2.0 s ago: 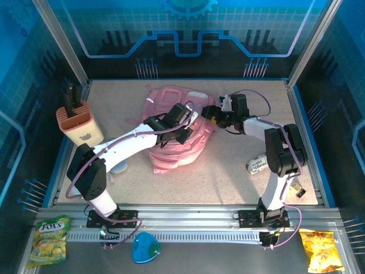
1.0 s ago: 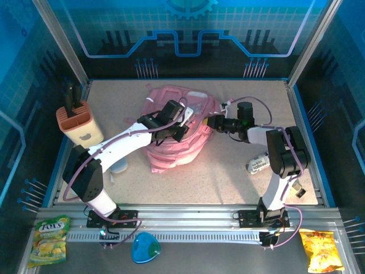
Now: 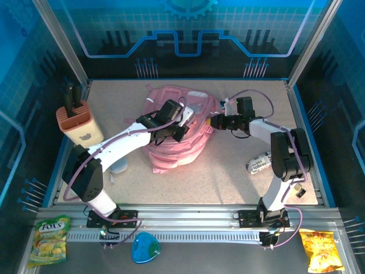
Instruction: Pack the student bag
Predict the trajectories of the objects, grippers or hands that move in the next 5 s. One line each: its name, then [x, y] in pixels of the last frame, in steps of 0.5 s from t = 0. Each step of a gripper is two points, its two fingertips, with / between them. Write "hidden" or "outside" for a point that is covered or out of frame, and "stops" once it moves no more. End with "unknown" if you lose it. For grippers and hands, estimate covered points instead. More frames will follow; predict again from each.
robot's left gripper: [184, 130]/[184, 130] [186, 131]/[186, 131] [185, 131]/[186, 131] [187, 129]/[187, 129] [191, 126]/[191, 126] [192, 123]/[193, 123] [192, 121]/[192, 121] [189, 122]/[192, 122] [177, 139]/[187, 140] [185, 143]/[193, 143] [185, 142]/[189, 142]
robot's right gripper: [208, 122]/[209, 123] [212, 123]/[212, 123] [213, 124]/[213, 124] [203, 139]/[204, 138] [193, 146]/[193, 146] [196, 143]/[201, 142] [205, 127]/[210, 132] [199, 122]/[201, 126] [198, 122]/[199, 125] stops

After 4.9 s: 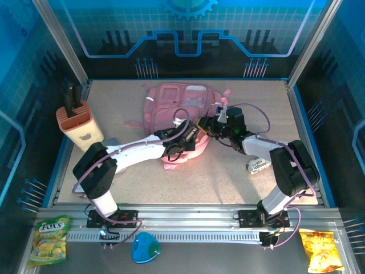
pink backpack: [180, 122] [180, 122] [180, 122] [180, 121] [185, 121] [191, 122] [196, 122] [200, 122] [204, 121] [207, 121] [207, 123]
robot's left gripper: [185, 142]/[190, 142] [186, 142]/[187, 142] [187, 143]/[187, 143] [187, 144]/[188, 144] [182, 144]/[182, 144] [177, 143]/[177, 143] [189, 144]/[189, 144] [174, 137]/[174, 137] [174, 122]/[175, 122] [176, 129]/[176, 129] [181, 136]/[181, 136]
robot's right gripper: [197, 123]/[198, 125] [197, 123]/[199, 125] [196, 125]/[199, 129] [194, 126]/[196, 132] [199, 127]/[200, 129] [210, 123]/[212, 128] [203, 127]/[205, 130] [209, 126]/[210, 128] [209, 122]/[210, 124] [215, 125]/[216, 126] [217, 124]/[220, 130]

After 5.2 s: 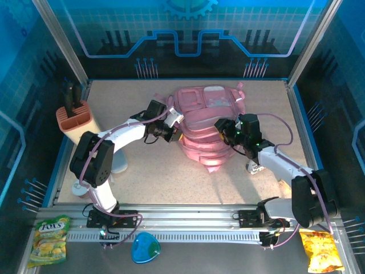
light blue pencil case: [115, 156] [115, 156] [115, 156] [115, 156] [115, 156] [123, 155] [136, 152] [138, 152] [140, 151] [142, 151] [146, 148]
robot's left gripper: [181, 136]/[181, 136] [180, 136]/[180, 136] [177, 125]/[177, 125] [161, 117]/[168, 118] [126, 145]/[143, 140] [110, 155]/[128, 146] [134, 151]/[149, 144] [132, 142]/[151, 139] [133, 142]/[152, 140] [134, 145]/[151, 143] [141, 141]/[153, 138]
robot's right gripper: [215, 124]/[219, 131] [214, 125]/[215, 127] [216, 126]/[217, 128] [215, 126]/[219, 131] [222, 126]/[236, 136] [223, 125]/[239, 134] [222, 124]/[238, 133] [221, 124]/[236, 133] [219, 125]/[234, 134] [219, 125]/[234, 135] [205, 130]/[222, 136]

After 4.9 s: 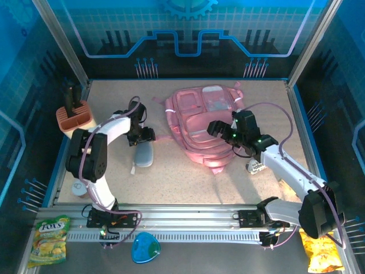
light blue pencil case: [144, 150] [156, 140] [174, 132] [199, 124] [223, 116] [240, 112] [245, 115] [250, 117] [248, 119] [236, 120] [224, 121]
robot's left gripper: [139, 143]/[151, 141] [156, 129]/[164, 122] [161, 127]/[169, 120] [157, 127]/[169, 116] [177, 127]/[192, 130] [198, 131]/[206, 142] [201, 134]/[206, 142] [205, 133]/[206, 134] [205, 128]/[205, 128] [206, 120]/[206, 120] [209, 118]/[209, 118]
robot's right gripper: [210, 128]/[226, 135] [177, 139]/[194, 139] [164, 142]/[175, 140] [172, 140]/[177, 139] [217, 120]/[222, 122] [240, 124]/[245, 127] [241, 126]/[246, 129] [244, 127]/[249, 130] [249, 130]/[253, 134] [242, 138]/[245, 142] [221, 129]/[224, 133]

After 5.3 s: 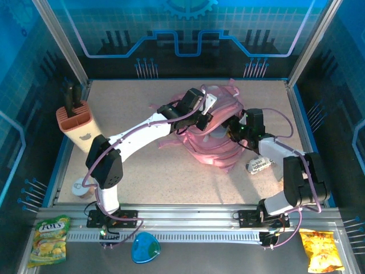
robot's left gripper: [209, 118]/[209, 118] [209, 118]/[209, 118] [209, 118]/[209, 118] [210, 117]/[210, 117] [210, 117]/[210, 117] [196, 121]/[204, 123] [173, 123]/[181, 117] [180, 126]/[185, 121] [184, 124]/[186, 122] [181, 124]/[181, 124] [176, 126]/[176, 126]
robot's right gripper: [219, 120]/[225, 129] [226, 128]/[233, 135] [217, 126]/[220, 130] [208, 118]/[209, 121] [224, 128]/[228, 135] [244, 130]/[254, 140] [236, 132]/[249, 143] [232, 133]/[245, 143] [227, 134]/[237, 143] [221, 135]/[229, 140] [216, 120]/[227, 125]

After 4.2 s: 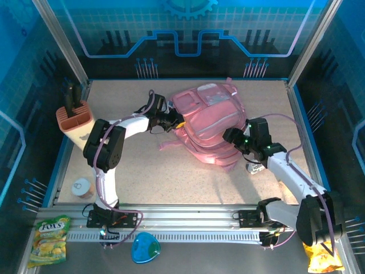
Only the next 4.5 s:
pink backpack: [210, 123] [207, 121] [203, 120] [202, 119] [208, 119] stops
robot's left gripper: [184, 123]/[185, 122] [177, 126]/[178, 125] [176, 126]/[176, 126] [183, 128]/[183, 128] [188, 128]/[188, 128] stops
robot's right gripper: [225, 135]/[234, 141] [218, 129]/[226, 133] [216, 122]/[229, 126] [188, 142]/[197, 143] [187, 139]/[192, 140] [186, 136]/[191, 137] [190, 133]/[192, 133] [200, 135]/[200, 135] [191, 134]/[197, 136] [191, 132]/[196, 133]

